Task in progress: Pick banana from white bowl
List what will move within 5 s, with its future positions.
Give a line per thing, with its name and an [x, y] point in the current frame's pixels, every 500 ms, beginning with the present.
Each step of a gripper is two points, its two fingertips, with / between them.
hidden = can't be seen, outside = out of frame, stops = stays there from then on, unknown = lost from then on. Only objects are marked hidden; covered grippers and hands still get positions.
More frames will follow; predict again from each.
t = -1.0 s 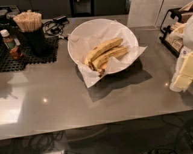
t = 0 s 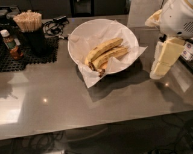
robot gripper with yellow fingers: [155, 77]/[146, 24] [136, 70]/[125, 18] [122, 65]/[109, 19] [114, 63]/[103, 24] [105, 61]/[97, 29] [106, 62]/[99, 32] [107, 63]/[101, 36] [107, 63]/[103, 40] [104, 62]/[103, 43] [104, 61]/[102, 45] [103, 56]/[102, 43]

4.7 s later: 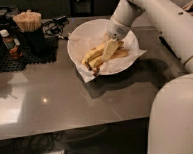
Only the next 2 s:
yellow banana with brown spots: [101, 51] [99, 48] [100, 46] [102, 44] [102, 44]
robot gripper with yellow fingers: [103, 60]/[102, 45] [103, 54]/[102, 41] [105, 51]/[104, 38] [107, 50]/[105, 35] [106, 52]/[103, 34]

